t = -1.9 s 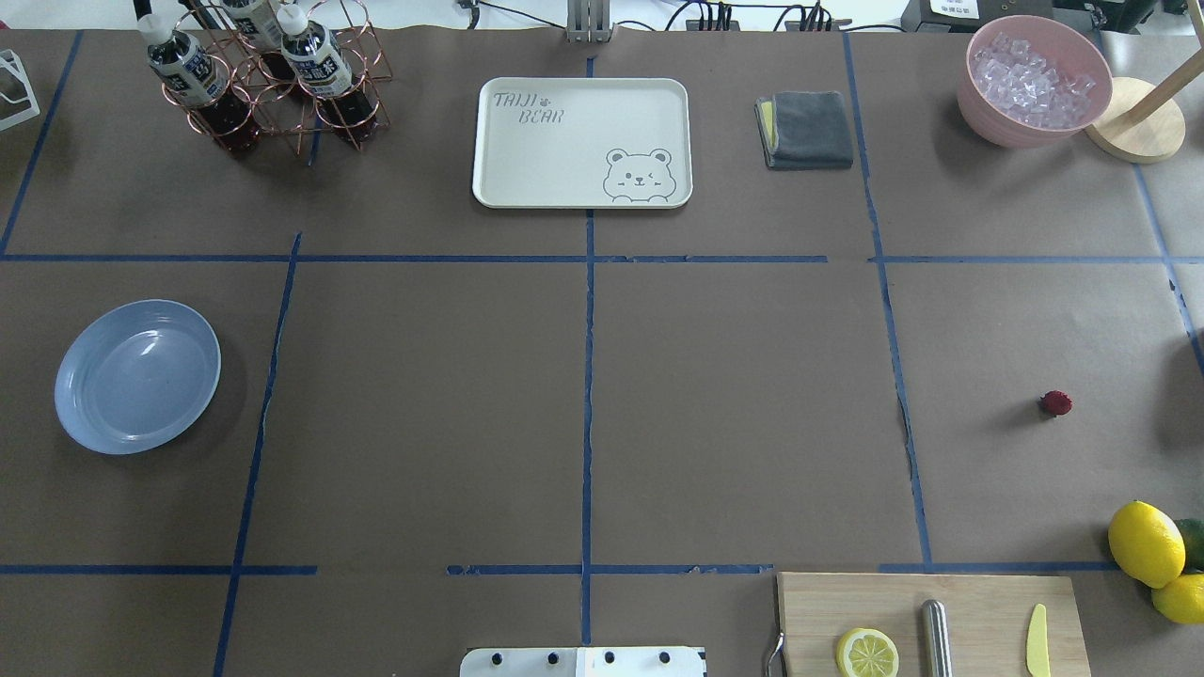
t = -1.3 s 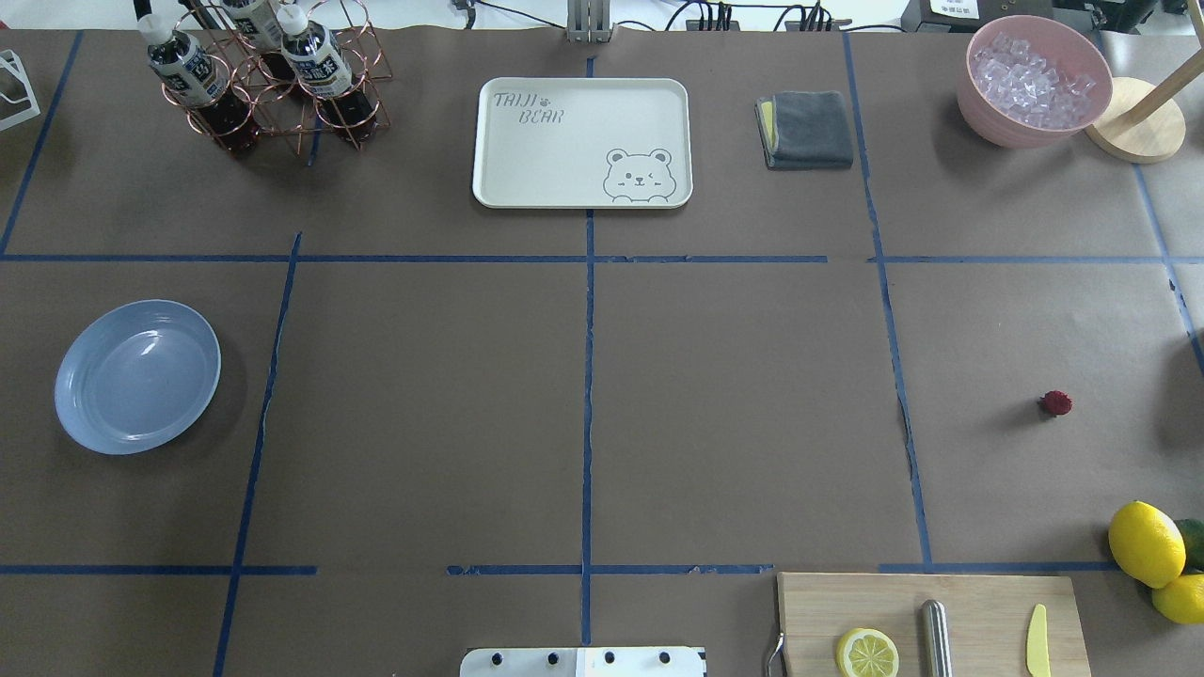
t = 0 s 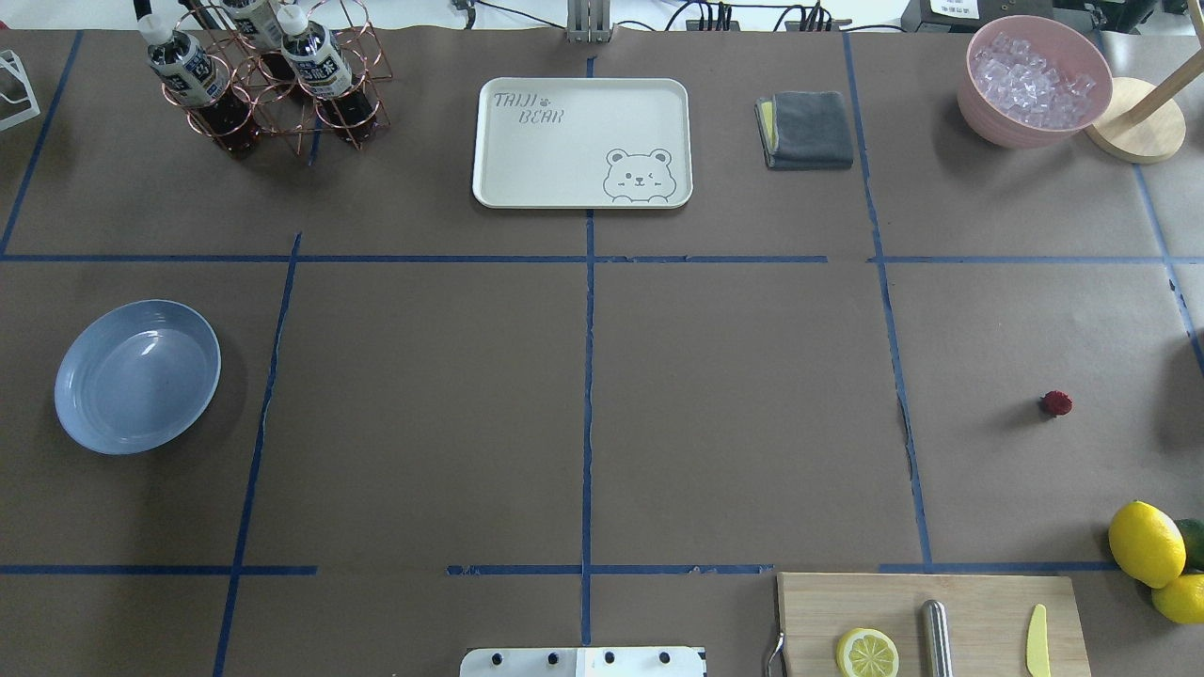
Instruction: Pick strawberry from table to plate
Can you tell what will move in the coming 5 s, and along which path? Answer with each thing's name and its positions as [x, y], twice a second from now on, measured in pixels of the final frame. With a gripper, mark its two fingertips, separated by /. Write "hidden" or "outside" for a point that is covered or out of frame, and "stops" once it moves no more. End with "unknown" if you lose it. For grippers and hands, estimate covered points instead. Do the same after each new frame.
blue plate: [137, 376] [140, 375] [158, 369] [176, 362] [267, 334] [473, 350] [575, 388] [584, 396] stops
robot's left gripper: outside [33, 349]/[87, 360] [59, 358]/[104, 367] [94, 360]/[97, 361] [184, 328]/[187, 327] [416, 357]/[420, 356] [516, 413]/[519, 412] [514, 411]/[518, 410] [496, 407]/[544, 394] [496, 399]/[547, 385] [494, 398]/[547, 383]
robot's right gripper: outside outside outside outside outside outside outside outside [1180, 345]/outside [1088, 378]/[1157, 375] [1049, 397]/[1109, 394]

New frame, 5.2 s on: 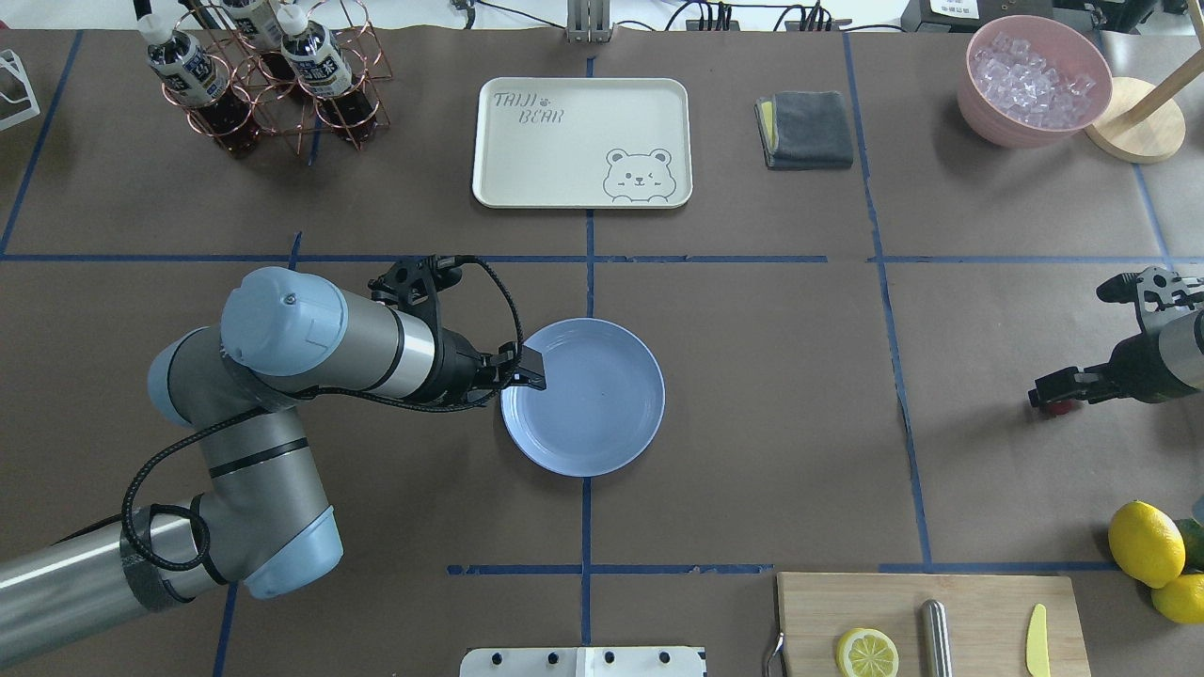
red strawberry: [1055, 402] [1055, 402] [1057, 402] [981, 382] [762, 367] [628, 371] [591, 394] [585, 404] stops
robot's left gripper: [494, 398]/[547, 383] [493, 398]/[547, 383] [495, 398]/[550, 382] [493, 394]/[550, 377] [455, 377]/[512, 359] [370, 347]/[431, 329] [355, 344]/[417, 328] [354, 344]/[416, 327] [347, 346]/[409, 331] [258, 347]/[320, 354] [43, 280]/[100, 312]
robot's right gripper: [1047, 401]/[1106, 398] [1047, 401]/[1084, 399] [1054, 402]/[1077, 401] [980, 374]/[1002, 377] [755, 358]/[778, 367] [611, 363]/[634, 375] [583, 389]/[605, 401] [578, 393]/[606, 409] [571, 362]/[632, 401] [793, 333]/[864, 369] [1122, 333]/[1200, 342]

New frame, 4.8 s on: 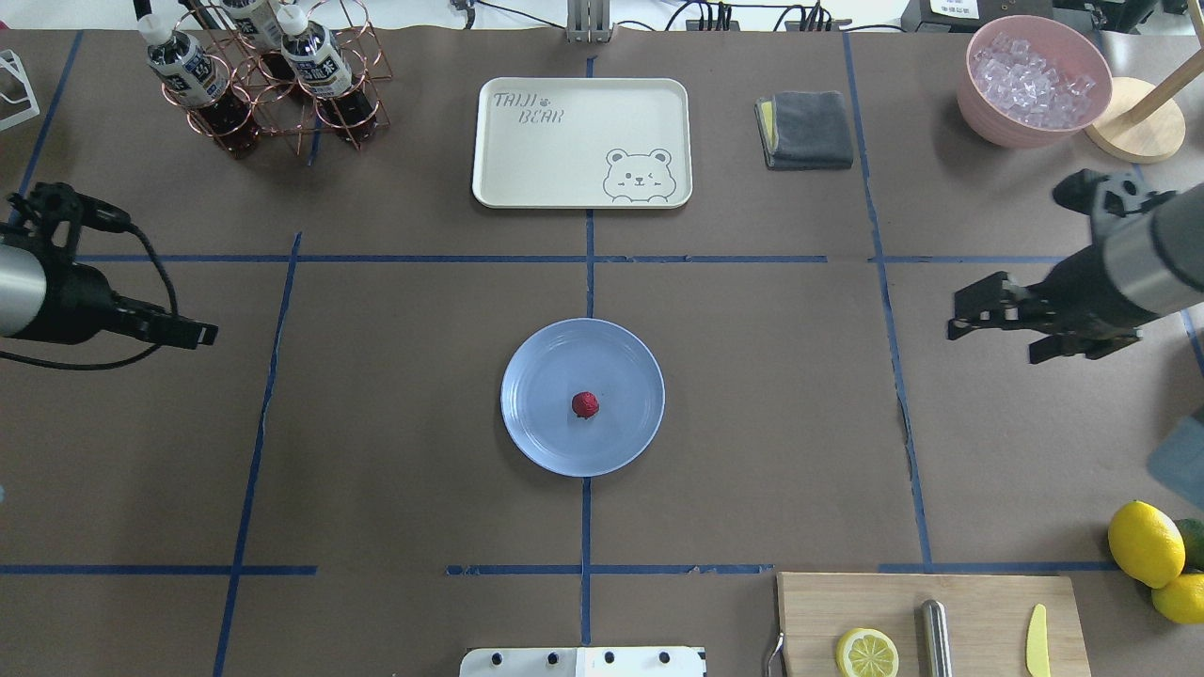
robot's left gripper: [161, 314]/[220, 336] outside outside outside outside outside outside outside outside stops
robot's right gripper: [962, 333]/[1039, 355] outside outside outside outside outside outside outside outside stops

